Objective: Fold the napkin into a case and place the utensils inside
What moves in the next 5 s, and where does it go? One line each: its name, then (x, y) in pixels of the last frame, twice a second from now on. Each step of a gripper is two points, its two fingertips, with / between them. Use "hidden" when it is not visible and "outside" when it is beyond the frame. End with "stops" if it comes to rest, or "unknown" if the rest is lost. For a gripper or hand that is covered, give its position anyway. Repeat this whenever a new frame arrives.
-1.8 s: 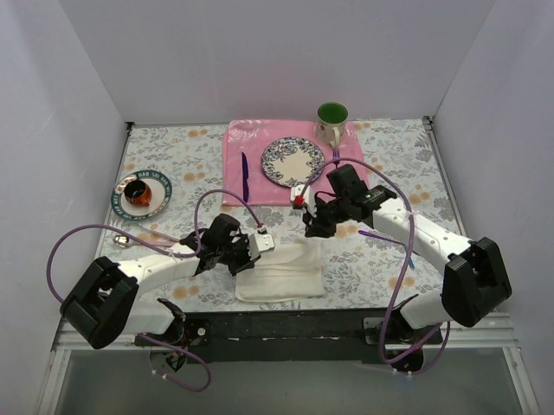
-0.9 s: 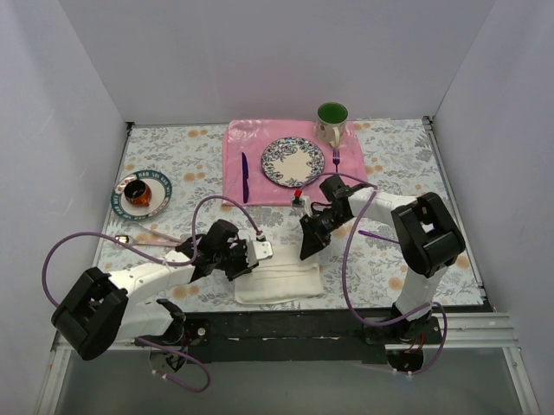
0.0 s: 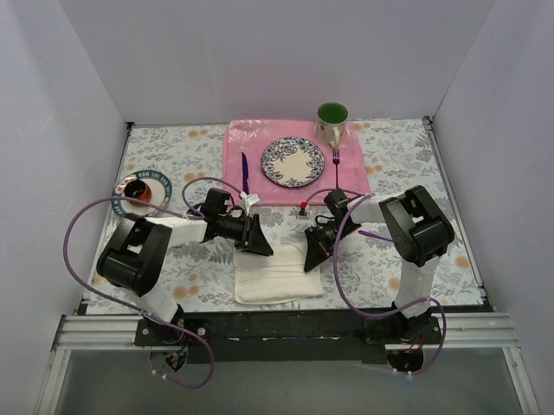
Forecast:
robot's left gripper: (270, 254)/(274, 253) (262, 260)/(268, 253) (262, 260)/(268, 253) (261, 260)/(268, 253) (262, 253)/(269, 248) (261, 257)/(268, 251) (260, 243)/(265, 241) (271, 256)/(277, 252) (270, 256)/(276, 251) (270, 255)/(276, 250) (269, 230)/(275, 232)
robot's right gripper: (304, 270)/(304, 270) (304, 268)/(305, 267) (282, 240)/(283, 239) (288, 262)/(289, 262) (292, 265)/(293, 266) (293, 265)/(294, 265) (294, 264)/(295, 265) (295, 264)/(295, 265) (302, 270)/(303, 270) (307, 268)/(308, 269) (295, 245)/(295, 244)

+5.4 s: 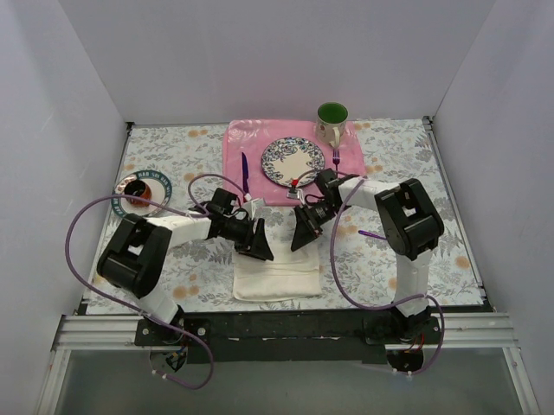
white cloth napkin: (276, 271) (277, 265) (277, 263) (277, 261) (277, 261) (277, 261) (278, 260) (279, 256) (277, 254) stops
robot's left gripper: (266, 258)/(273, 258) (263, 252)/(270, 249) (280, 259)/(285, 276) (275, 284)/(276, 301) (275, 283)/(275, 293) (274, 286)/(274, 289) (278, 275)/(279, 277) (277, 258)/(277, 260) (269, 251)/(270, 252) (268, 252)/(269, 253) (271, 248)/(272, 250)

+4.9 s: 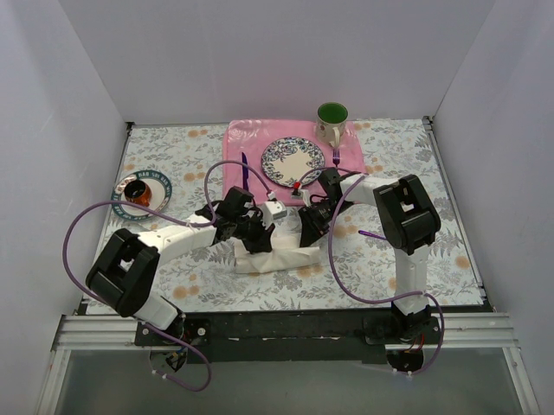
white cloth napkin: (276, 252) (277, 251) (278, 247) (279, 247) (279, 244) (280, 243) stops
robot's left gripper: (271, 248)/(272, 250) (269, 244)/(270, 246) (272, 241)/(273, 242) (271, 240)/(272, 241) (271, 238)/(272, 239) (272, 238)/(273, 239) (275, 236)/(275, 237) (273, 234)/(275, 236) (265, 209)/(272, 217) (270, 226)/(275, 232) (273, 233)/(276, 236)
robot's right gripper: (300, 248)/(301, 247) (302, 248)/(303, 247) (302, 246)/(303, 245) (302, 245)/(304, 244) (302, 243)/(304, 242) (312, 226)/(314, 224) (297, 235)/(299, 231) (295, 243)/(298, 240) stops

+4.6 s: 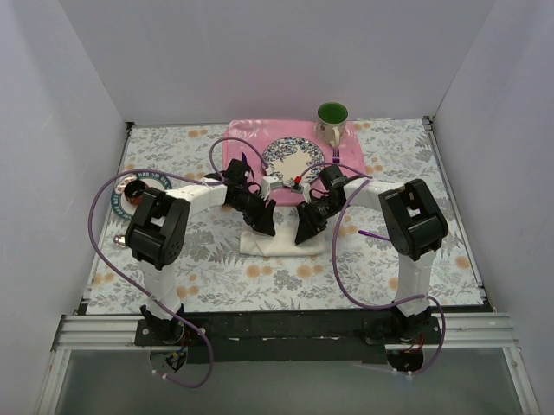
robot's left gripper: (271, 229)/(275, 235) (274, 235)/(276, 237) (275, 235)/(276, 236) (275, 240)/(275, 241) (274, 253)/(274, 254) (273, 253)/(274, 254) (274, 242)/(275, 243) (270, 242)/(271, 243) (270, 242)/(271, 243) (270, 241)/(271, 242) (259, 221)/(267, 228)
robot's right gripper: (295, 243)/(298, 241) (295, 243)/(298, 241) (293, 235)/(295, 233) (286, 228)/(289, 227) (283, 239)/(285, 238) (283, 242)/(285, 241) (283, 242)/(285, 241) (283, 242)/(286, 240) (289, 230)/(292, 227) (287, 254)/(289, 253) (287, 256)/(290, 256)

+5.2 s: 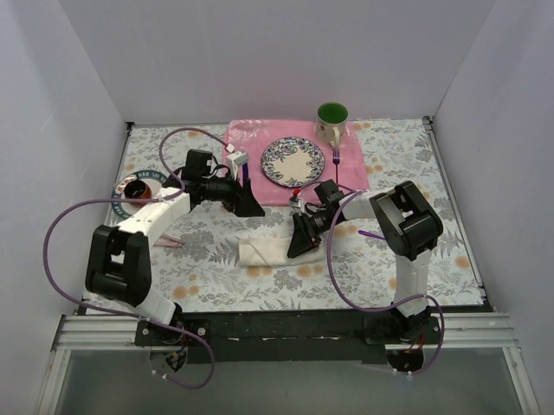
robot's left gripper: (256, 207)/(266, 214) (270, 248)/(279, 242) (262, 259)/(274, 245) (266, 256)/(277, 251) (265, 266)/(277, 257) (256, 263)/(269, 255) (254, 263)/(267, 258) (262, 252)/(272, 255) (258, 274)/(268, 274) (252, 272)/(262, 271) (270, 253)/(278, 260)

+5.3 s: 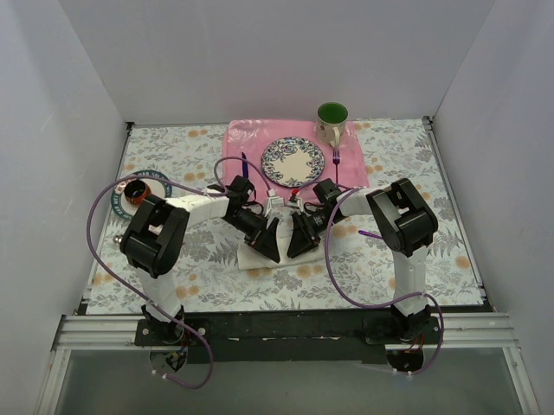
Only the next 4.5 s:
robot's left gripper: (272, 257)/(280, 261) (271, 263)/(275, 263) (270, 263)/(275, 262) (268, 262)/(273, 261) (268, 262)/(273, 260) (272, 257)/(278, 259) (278, 231)/(290, 241) (295, 233)/(304, 247) (303, 234)/(308, 246) (306, 233)/(310, 246)
robot's right gripper: (288, 255)/(291, 256) (286, 251)/(290, 251) (290, 259)/(294, 259) (303, 257)/(306, 257) (311, 257)/(314, 256) (315, 233)/(320, 230) (316, 234)/(322, 232) (315, 235)/(320, 233) (319, 233)/(323, 233) (319, 231)/(322, 232)

